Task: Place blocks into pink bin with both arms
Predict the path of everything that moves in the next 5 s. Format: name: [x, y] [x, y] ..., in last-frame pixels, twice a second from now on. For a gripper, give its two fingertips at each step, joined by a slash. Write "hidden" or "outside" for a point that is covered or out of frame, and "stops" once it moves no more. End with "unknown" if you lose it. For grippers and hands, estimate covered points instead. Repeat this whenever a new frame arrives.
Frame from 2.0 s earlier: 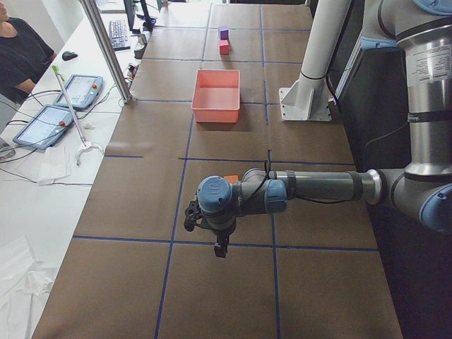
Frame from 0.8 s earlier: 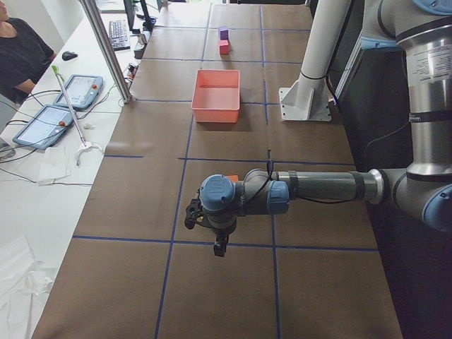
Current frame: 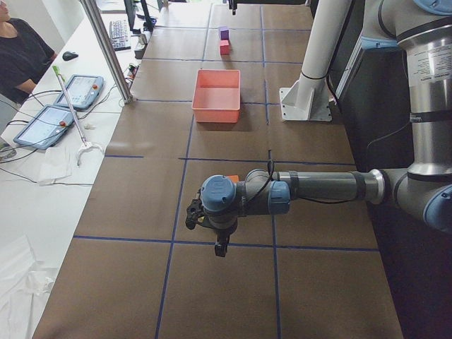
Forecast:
purple block: [223, 33] [223, 33] [223, 33] [223, 33] [222, 30] [221, 26] [222, 32] [224, 43] [226, 71] [227, 85] [227, 89]
robot's left gripper: [224, 251]/[230, 225] [225, 251]/[231, 225] [224, 250]/[230, 224] [224, 249]/[230, 224] [224, 249]/[230, 224] [224, 248]/[230, 223] [224, 248]/[230, 223] [220, 246]/[227, 221] [216, 244]/[224, 220] [210, 235]/[218, 212] [213, 205]/[217, 184]
robot's right gripper: [231, 22]/[226, 17] [229, 28]/[225, 23] [229, 31]/[225, 25] [228, 34]/[224, 28] [227, 37]/[224, 30] [223, 35]/[222, 31] [224, 24]/[223, 20] [227, 51]/[227, 46] [227, 82]/[229, 77] [229, 87]/[232, 79] [232, 66]/[234, 59]

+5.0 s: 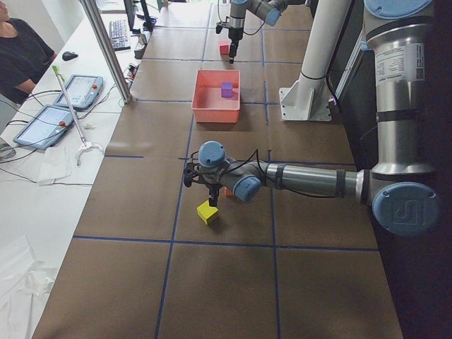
orange block: [232, 186] [232, 186] [232, 186] [230, 165] [227, 133] [225, 101] [224, 92] [224, 98] [223, 101] stops
robot's left gripper: [214, 203]/[217, 183] [221, 193]/[220, 175] [229, 192]/[226, 174] [233, 194]/[230, 178] [227, 163]/[225, 152] [221, 102]/[218, 91] [226, 97]/[223, 87] [226, 105]/[224, 95] [228, 104]/[224, 90] [228, 104]/[224, 89] [228, 98]/[225, 83]
robot's right gripper: [232, 65]/[234, 58] [234, 52]/[237, 45] [234, 51]/[237, 45] [234, 51]/[237, 45] [232, 46]/[233, 39] [227, 40]/[228, 32] [223, 41]/[224, 32] [220, 46]/[220, 37] [223, 47]/[221, 38] [223, 50]/[221, 41] [224, 51]/[222, 43]

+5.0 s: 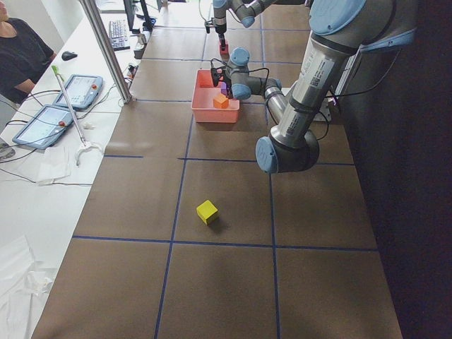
red block: [224, 47] [223, 46] [223, 47] [220, 59] [215, 78] [210, 90] stops
robot's left gripper: [228, 97]/[225, 82] [229, 80]/[227, 63] [231, 73]/[228, 55] [232, 78]/[229, 60] [237, 83]/[233, 65] [236, 92]/[233, 74] [228, 125]/[229, 107] [202, 168]/[211, 152] [183, 210]/[198, 196] [189, 215]/[204, 199] [195, 215]/[210, 200]
robot's right gripper: [224, 51]/[222, 44] [226, 52]/[224, 47] [224, 53]/[224, 49] [221, 62]/[223, 60] [209, 78]/[212, 75] [209, 83]/[215, 77] [215, 63]/[220, 59] [225, 42]/[228, 37] [229, 30]/[230, 25] stops

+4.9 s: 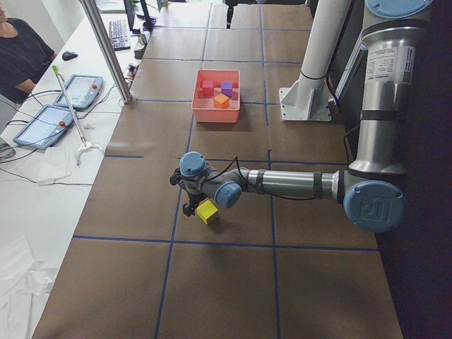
yellow block: [208, 212] [208, 213] [208, 214] [207, 195] hidden hidden hidden [226, 110] hidden hidden [226, 110]
robot's left gripper: [194, 213]/[208, 198] [197, 220]/[212, 205] [201, 222]/[215, 208] [203, 210]/[211, 200] [208, 144]/[212, 133] [221, 100]/[221, 90] [228, 102]/[227, 92] [230, 102]/[228, 86] [220, 111]/[219, 93] [208, 152]/[214, 134] [197, 204]/[207, 185]
robot's right gripper: [229, 29]/[230, 25] [229, 29]/[230, 25] [229, 29]/[230, 25] [229, 30]/[230, 25] [228, 30]/[229, 25] [228, 29]/[229, 24] [228, 29]/[229, 24] [226, 27]/[228, 22] [226, 23]/[227, 18] [227, 17]/[227, 12] [231, 9]/[230, 4]

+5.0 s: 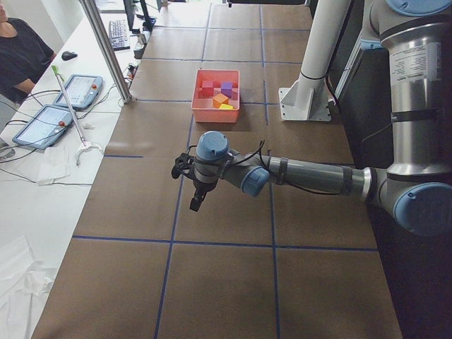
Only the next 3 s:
robot's left gripper: [197, 207]/[207, 187] [215, 238]/[221, 213] [223, 234]/[226, 209] stops

